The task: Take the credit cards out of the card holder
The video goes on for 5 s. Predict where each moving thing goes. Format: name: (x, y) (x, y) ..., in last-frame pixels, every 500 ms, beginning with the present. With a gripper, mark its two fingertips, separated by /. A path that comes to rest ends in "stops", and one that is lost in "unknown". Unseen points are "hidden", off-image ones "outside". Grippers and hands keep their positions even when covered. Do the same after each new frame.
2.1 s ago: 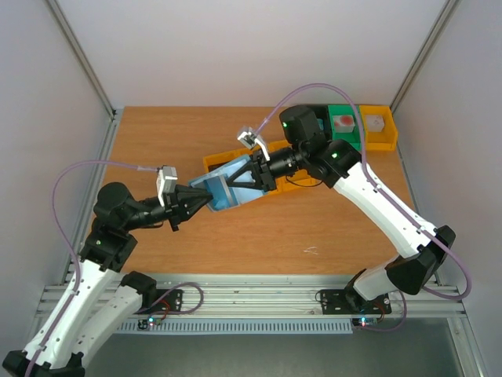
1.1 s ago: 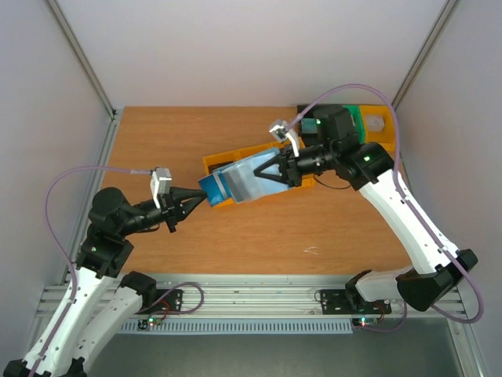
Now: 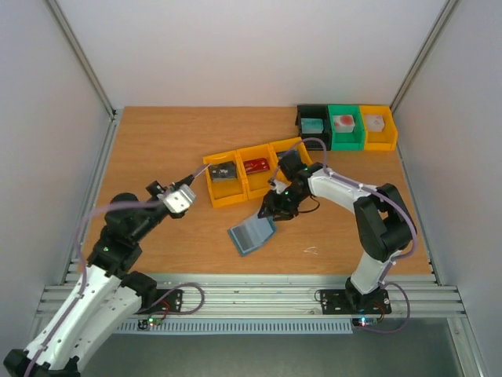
blue credit card: (201, 171) (208, 177) (211, 172) (226, 180) (231, 218) (229, 214) (228, 198) (217, 161) (204, 131) stops
robot's left gripper: (193, 177)/(193, 177) (203, 178)/(203, 178) (204, 178)/(204, 178) (197, 174)/(205, 199) (215, 208)/(217, 227) (217, 212)/(217, 215) (217, 212)/(217, 212) (195, 153)/(195, 153) (191, 141)/(191, 141) stops
robot's right gripper: (259, 220)/(267, 218) (237, 186)/(246, 175) (217, 178)/(217, 178) (238, 186)/(238, 186) (242, 219)/(242, 219) (238, 216)/(238, 216) (240, 218)/(235, 206) (226, 196)/(213, 179) (211, 152)/(207, 144) (202, 140)/(200, 137) (202, 134)/(202, 134)

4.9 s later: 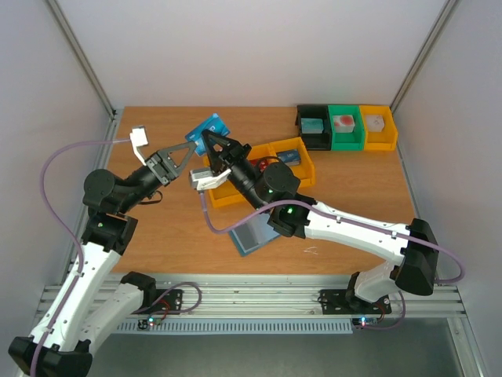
blue credit card: (207, 134) (204, 131) (195, 120) (200, 126) (213, 136) (286, 158) stops
robot's left gripper: (192, 143)/(192, 143) (190, 141)/(190, 141) (180, 132)/(180, 132) (186, 136)/(186, 136) (183, 142)/(188, 142) (166, 186)/(185, 176) (147, 202)/(168, 188) stops
robot's right gripper: (202, 134)/(202, 134) (206, 136)/(205, 132) (212, 138)/(210, 130) (202, 123)/(201, 121) (214, 131)/(214, 131) (301, 157)/(301, 157) (297, 158)/(297, 158) (293, 145)/(292, 144) (296, 157)/(292, 147) (290, 150)/(291, 134) (292, 158)/(296, 156)

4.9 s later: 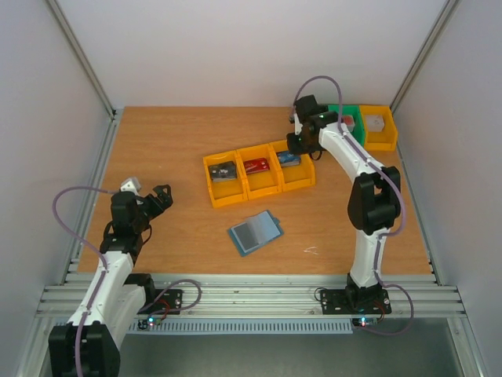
blue card holder: (256, 232) (256, 232) (256, 232) (256, 232) (260, 232) (264, 232) (264, 231) (264, 231) (264, 231) (253, 204) (232, 175)
robot's left gripper: (148, 199)/(169, 187) (147, 200)/(168, 187) (146, 199)/(167, 187) (146, 202)/(166, 187) (147, 205)/(166, 190) (148, 204)/(166, 189) (148, 204)/(166, 189) (149, 204)/(167, 189) (149, 204)/(167, 189) (161, 194)/(177, 184) (192, 174)/(202, 186)
robot's right gripper: (292, 151)/(296, 149) (289, 170)/(291, 169) (288, 165)/(291, 164) (258, 183)/(271, 170) (239, 245)/(249, 221) (252, 247)/(263, 224) (249, 246)/(261, 226) (252, 233)/(265, 213) (263, 232)/(269, 225) (257, 220)/(257, 220) (247, 168)/(247, 168)

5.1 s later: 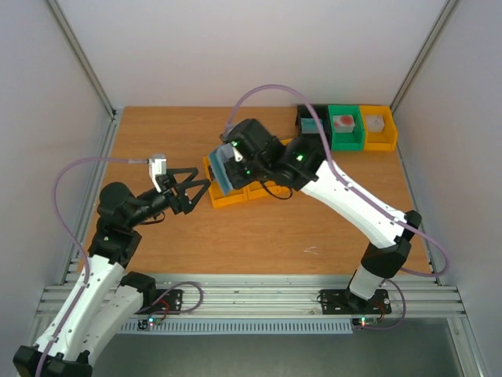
blue card holder: (225, 168) (220, 168) (210, 170) (198, 177) (201, 182) (209, 187) (212, 188) (220, 184) (222, 183) (220, 182) (212, 174)
robot's left gripper: (197, 169)/(209, 181) (197, 168)/(209, 177) (199, 165)/(210, 179) (194, 168)/(207, 174) (201, 174)/(201, 174) (204, 190)/(204, 191) (202, 185)/(202, 186) (195, 180)/(200, 192) (194, 179)/(199, 190) (200, 185)/(201, 187) (193, 177)/(194, 178)
robot's right gripper: (231, 168)/(231, 168) (223, 168)/(223, 168) (219, 171)/(219, 171) (215, 173)/(215, 173) (217, 181)/(221, 173) (235, 201)/(241, 166) (214, 192)/(216, 178) (228, 177)/(228, 176) (232, 183)/(232, 182) (225, 180)/(225, 179) (240, 161)/(247, 146)

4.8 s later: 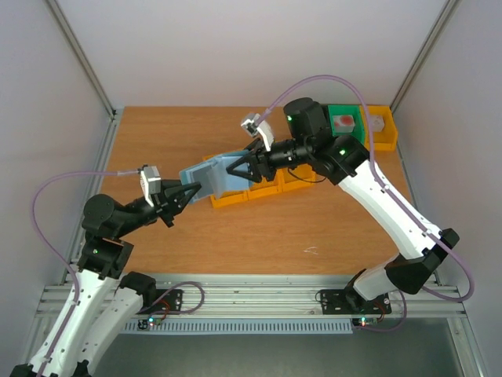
blue card holder: (216, 176) (203, 171) (199, 169) (203, 168) (205, 167) (204, 167) (211, 162) (212, 160) (204, 168) (197, 175) (182, 177)
robot's left gripper: (198, 181)/(199, 183) (187, 174)/(188, 174) (191, 175)/(192, 176) (194, 175)/(195, 176) (194, 175)/(195, 176) (193, 174)/(195, 176) (190, 172)/(195, 179) (191, 173)/(192, 174) (188, 169)/(194, 176) (190, 170)/(194, 175) (174, 175)/(175, 175)
robot's right gripper: (229, 174)/(232, 159) (207, 181)/(218, 158) (194, 170)/(206, 155) (213, 157)/(213, 157) (208, 163)/(212, 156) (207, 161)/(207, 161) (213, 158)/(213, 158) (213, 159)/(213, 159) (209, 163)/(209, 163) (200, 170)/(200, 170) (226, 165)/(234, 151)

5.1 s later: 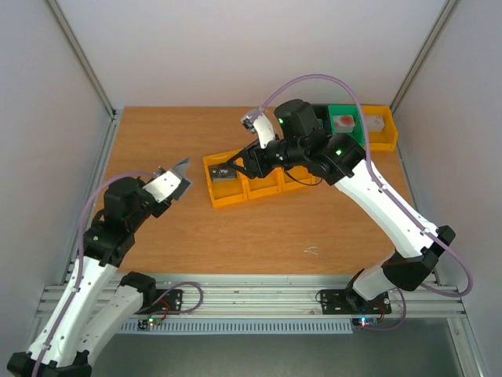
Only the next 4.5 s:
blue card holder: (177, 177) (185, 180) (192, 186) (203, 197) (204, 195) (201, 188) stops
robot's left gripper: (166, 178)/(167, 178) (172, 179)/(173, 180) (182, 186)/(182, 186) (192, 194)/(192, 195) (174, 170)/(190, 184) (181, 177)/(192, 188) (198, 190)/(202, 197) (201, 204)/(201, 204) (199, 199)/(199, 200) (199, 198)/(199, 198)
robot's right gripper: (230, 167)/(238, 152) (211, 189)/(221, 161) (200, 189)/(213, 160) (219, 208)/(214, 178) (219, 191)/(219, 189) (235, 170)/(236, 169) (210, 195)/(210, 193) (208, 203)/(207, 191) (212, 198)/(212, 196) (217, 199)/(216, 198)

